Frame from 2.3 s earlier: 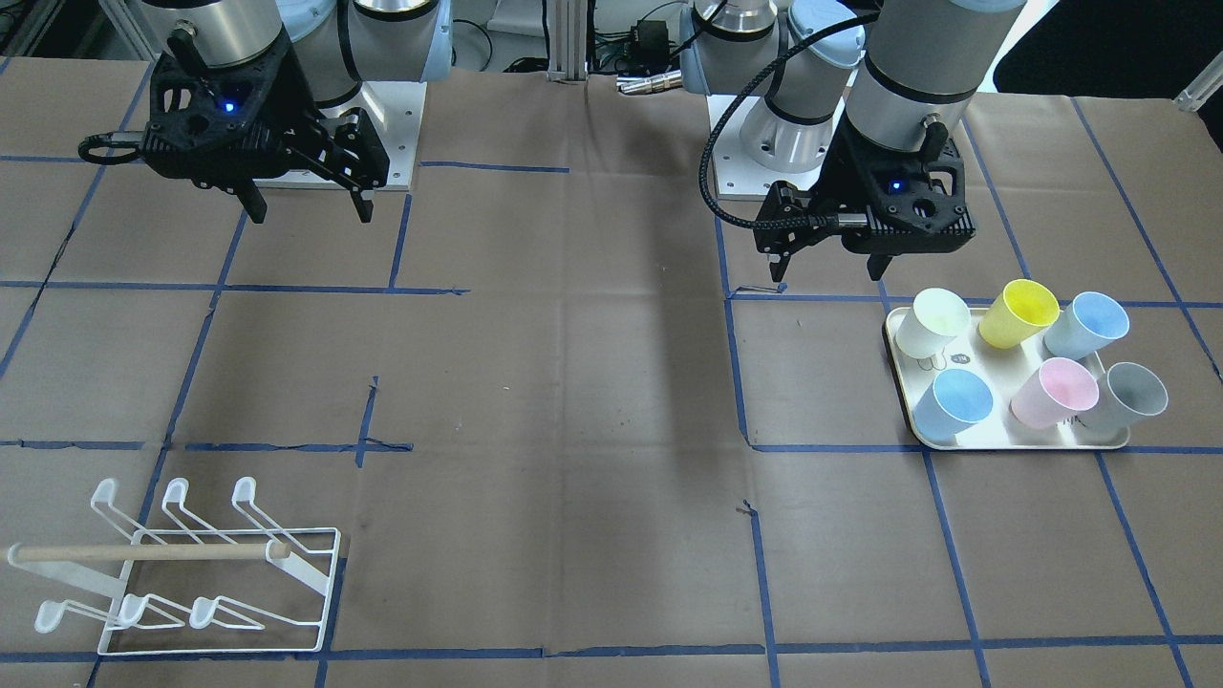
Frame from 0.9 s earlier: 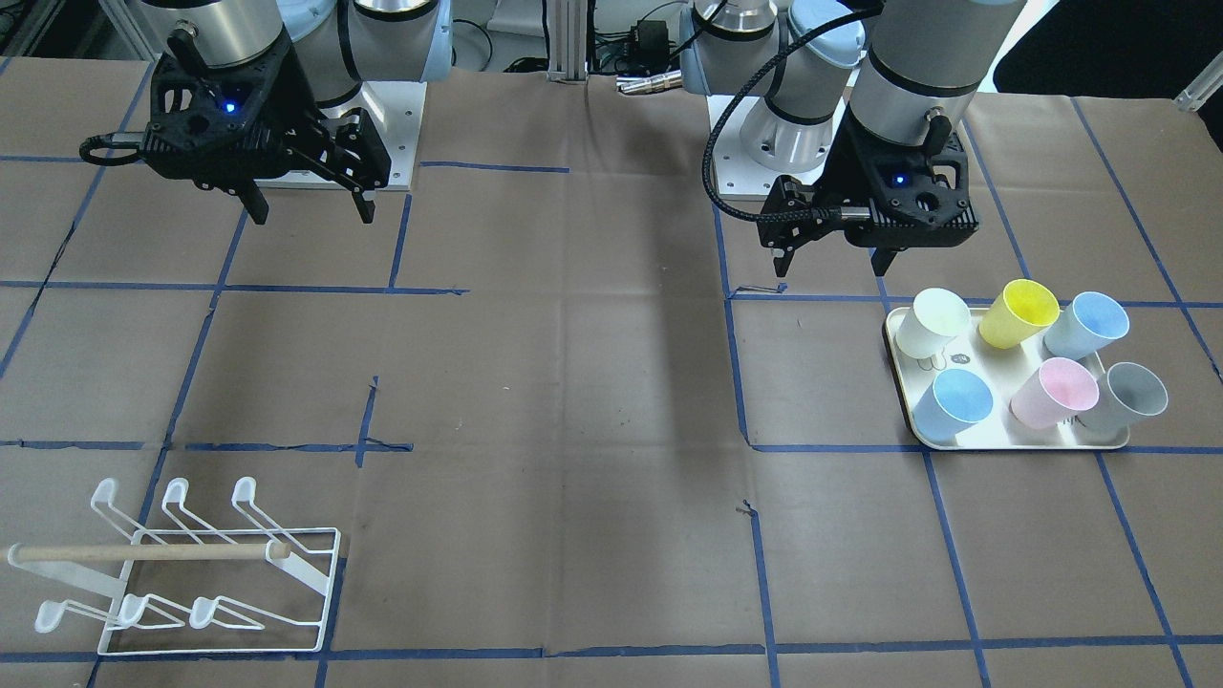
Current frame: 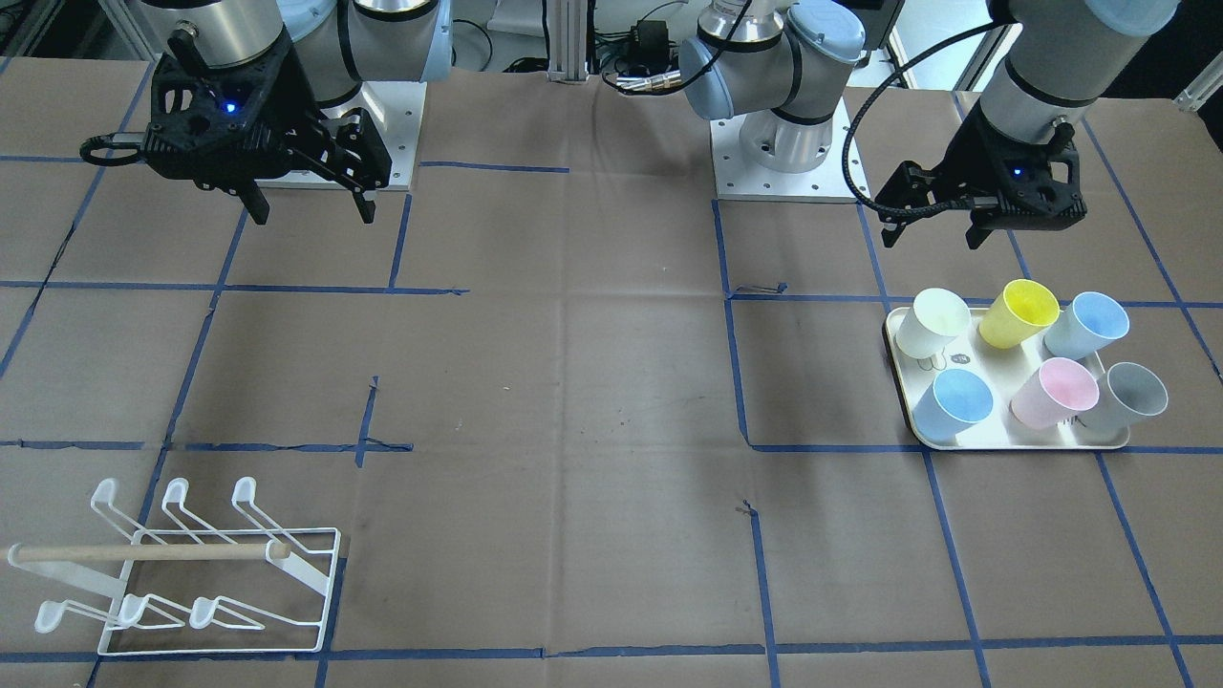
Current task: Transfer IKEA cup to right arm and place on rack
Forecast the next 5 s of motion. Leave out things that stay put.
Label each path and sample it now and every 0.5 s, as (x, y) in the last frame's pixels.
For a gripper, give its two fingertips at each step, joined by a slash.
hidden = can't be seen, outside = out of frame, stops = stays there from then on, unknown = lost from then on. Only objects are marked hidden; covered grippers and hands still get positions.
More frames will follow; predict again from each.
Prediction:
light blue cup: (952, 403) (952, 403) (952, 403) (952, 403) (952, 403) (952, 403) (952, 403) (955, 403) (974, 401) (1003, 398) (1043, 395)
robot's left gripper: (963, 244)/(886, 243) (991, 232)/(924, 232) (979, 255)/(916, 253) (993, 298)/(928, 297) (975, 353)/(908, 349) (963, 393)/(899, 389) (968, 396)/(904, 393) (958, 398)/(929, 397) (946, 396)/(944, 396) (1003, 359)/(1002, 359) (1057, 319)/(1055, 319)
robot's right gripper: (368, 219)/(272, 220) (368, 220)/(273, 221) (369, 221)/(273, 222) (369, 222)/(273, 223) (369, 223)/(273, 224) (369, 223)/(274, 224) (369, 223)/(274, 224) (370, 224)/(274, 225) (370, 224)/(274, 225) (371, 226)/(276, 228) (413, 283)/(323, 291)

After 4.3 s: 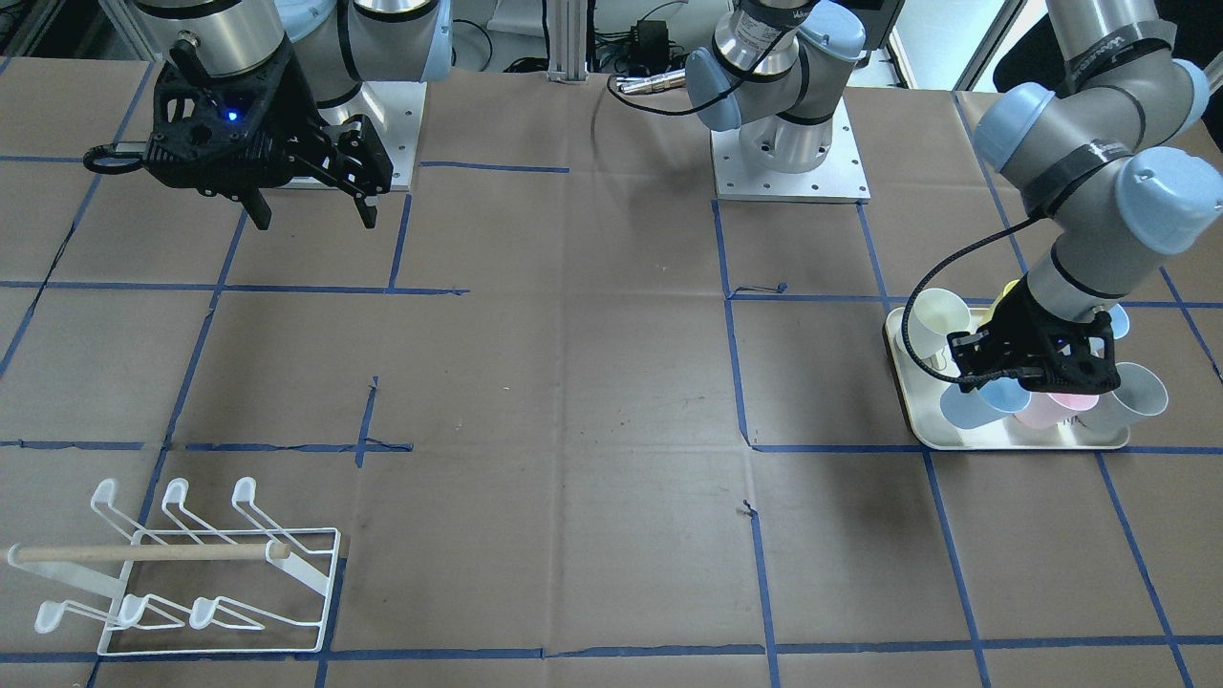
light blue cup: (984, 399) (1024, 397) (1064, 394) (956, 495) (817, 505) (674, 501) (626, 480) (593, 455) (560, 432) stops
robot's left gripper: (966, 385)/(964, 385) (1049, 318)/(1048, 318) (1043, 372)/(1041, 372) (936, 470)/(934, 470) (821, 498)/(819, 497) (659, 461)/(657, 460) (600, 429)/(599, 428) (565, 402)/(564, 401) (551, 388)/(549, 387) (563, 391)/(562, 390) (563, 391)/(562, 389)
robot's right gripper: (370, 224)/(274, 225) (391, 249)/(296, 256) (453, 306)/(375, 319) (485, 294)/(446, 314) (470, 297)/(463, 309) (464, 322)/(469, 328) (477, 349)/(480, 347) (505, 386)/(500, 382) (513, 414)/(507, 404) (511, 418)/(506, 404) (515, 435)/(509, 417)

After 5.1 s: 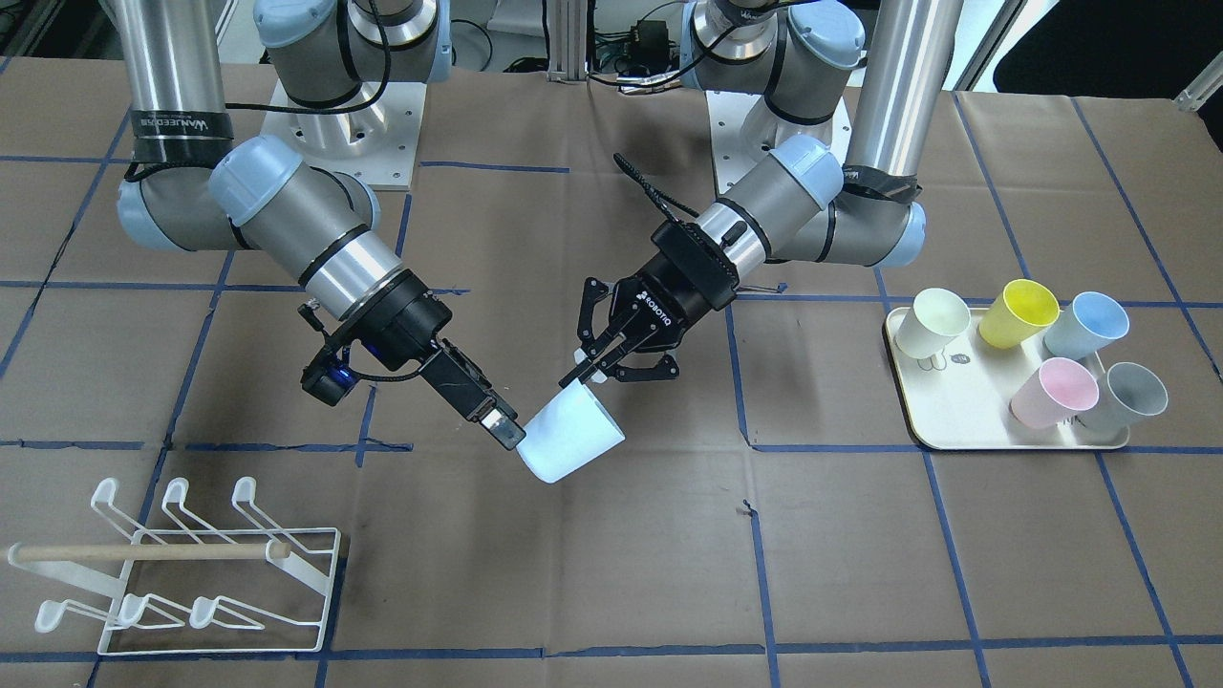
light blue cup: (569, 434) (569, 432) (568, 430) (568, 430) (570, 427) (575, 421) (571, 423) (514, 450) (395, 508) (277, 565) (219, 598)
robot's left gripper: (562, 390)/(561, 389) (561, 389)/(560, 388) (559, 388)/(558, 387) (558, 387)/(557, 386) (557, 387)/(556, 386) (566, 394)/(550, 376) (599, 409)/(544, 348) (643, 412)/(580, 346) (795, 407)/(731, 337) (872, 461)/(804, 411) (870, 514)/(797, 496)
robot's right gripper: (517, 441)/(511, 422) (531, 447)/(523, 426) (545, 455)/(535, 433) (557, 461)/(545, 437) (562, 461)/(553, 442) (570, 452)/(561, 436) (571, 451)/(562, 435) (541, 478)/(528, 469) (437, 543)/(408, 546) (304, 581)/(240, 595) (201, 620)/(109, 636)

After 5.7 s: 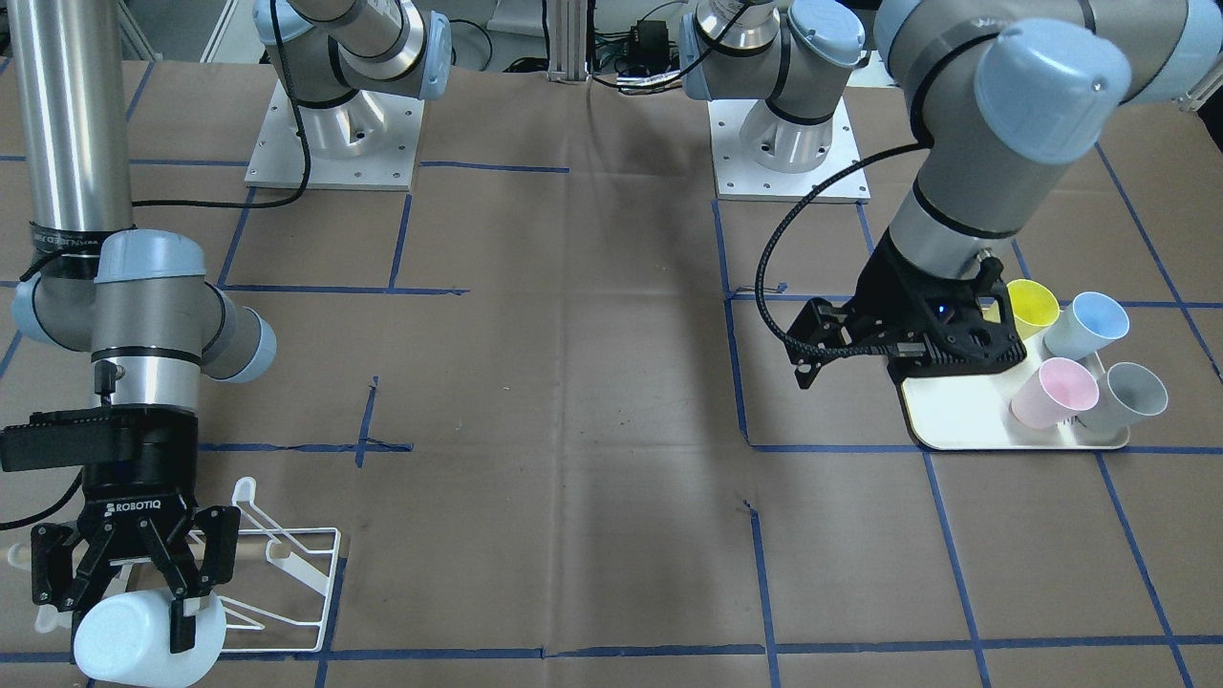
light blue cup: (149, 638) (161, 628) (172, 618) (200, 614) (217, 615) stops
robot's left gripper: (888, 381)/(804, 386) (886, 288)/(799, 293) (863, 278)/(777, 280) (873, 276)/(787, 276) (950, 271)/(871, 270) (969, 252)/(905, 250) (980, 263)/(919, 262) (965, 294)/(907, 293) (946, 321)/(887, 319) (933, 321)/(876, 319) (918, 323)/(882, 321)
robot's right gripper: (173, 651)/(85, 662) (177, 643)/(95, 651) (194, 632)/(115, 639) (210, 621)/(105, 631) (208, 621)/(99, 635) (288, 573)/(169, 627) (398, 520)/(314, 586) (459, 511)/(402, 563) (491, 498)/(469, 525) (493, 502)/(479, 523) (493, 502)/(479, 523)

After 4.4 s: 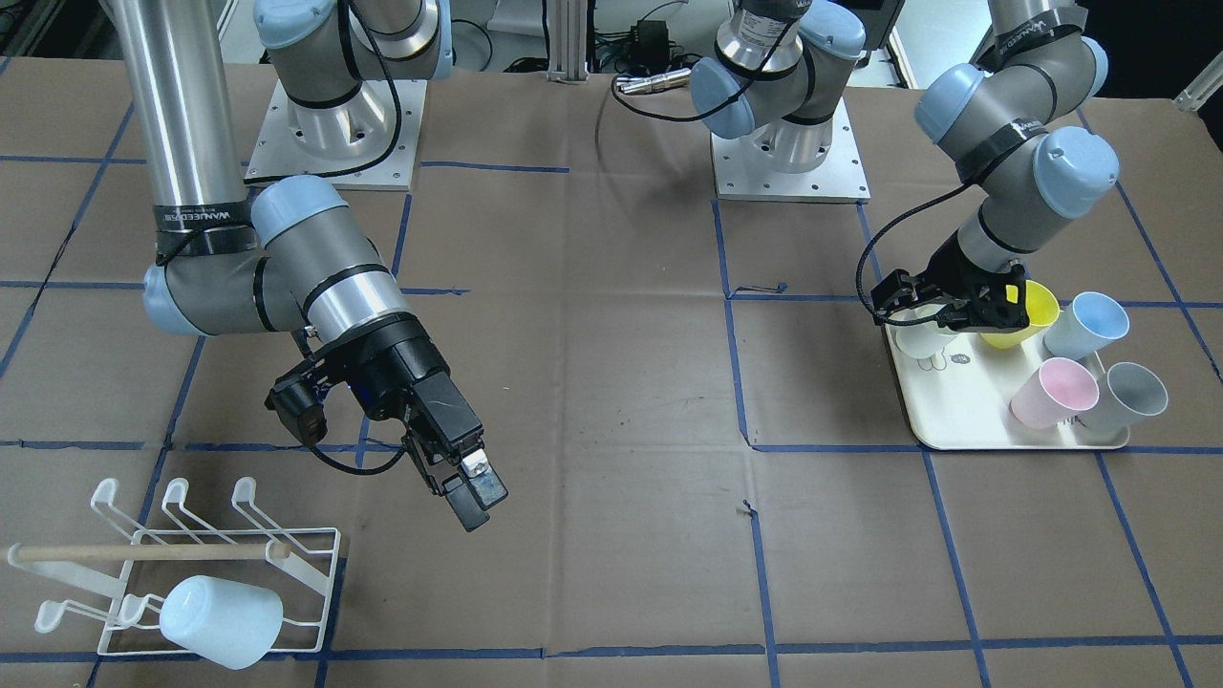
white cup: (933, 323) (933, 323) (933, 323) (933, 323) (963, 347) (999, 374) (1031, 402) (879, 441) (727, 479) (677, 487) (662, 485)
robot's left gripper: (934, 322)/(877, 320) (923, 322)/(880, 320) (904, 322)/(900, 322) (929, 318)/(926, 318) (999, 303)/(996, 303) (1026, 330)/(1022, 329) (943, 448)/(939, 446) (833, 500)/(829, 498) (701, 475)/(698, 472) (625, 448)/(622, 446) (618, 457)/(616, 455)
robot's right gripper: (493, 501)/(479, 522) (493, 502)/(479, 523) (492, 501)/(478, 522) (492, 498)/(478, 520) (490, 499)/(476, 521) (488, 504)/(474, 525) (483, 506)/(478, 521) (502, 494)/(509, 501) (531, 477)/(542, 479) (554, 474)/(562, 469) (576, 464)/(577, 457)

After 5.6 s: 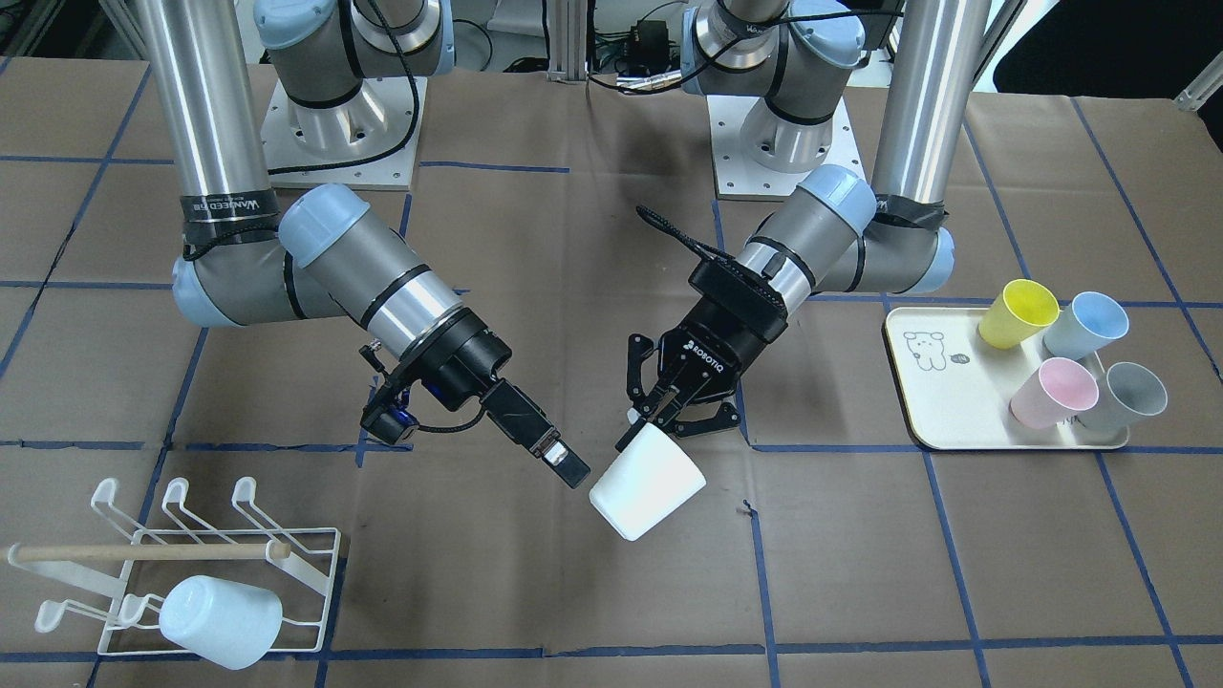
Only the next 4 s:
robot's right gripper: (580, 479)/(571, 469) (588, 485)/(576, 474) (596, 491)/(584, 480) (608, 496)/(595, 482) (627, 506)/(612, 491) (636, 511)/(620, 494) (635, 512)/(619, 494) (639, 513)/(626, 501) (642, 511)/(629, 499)

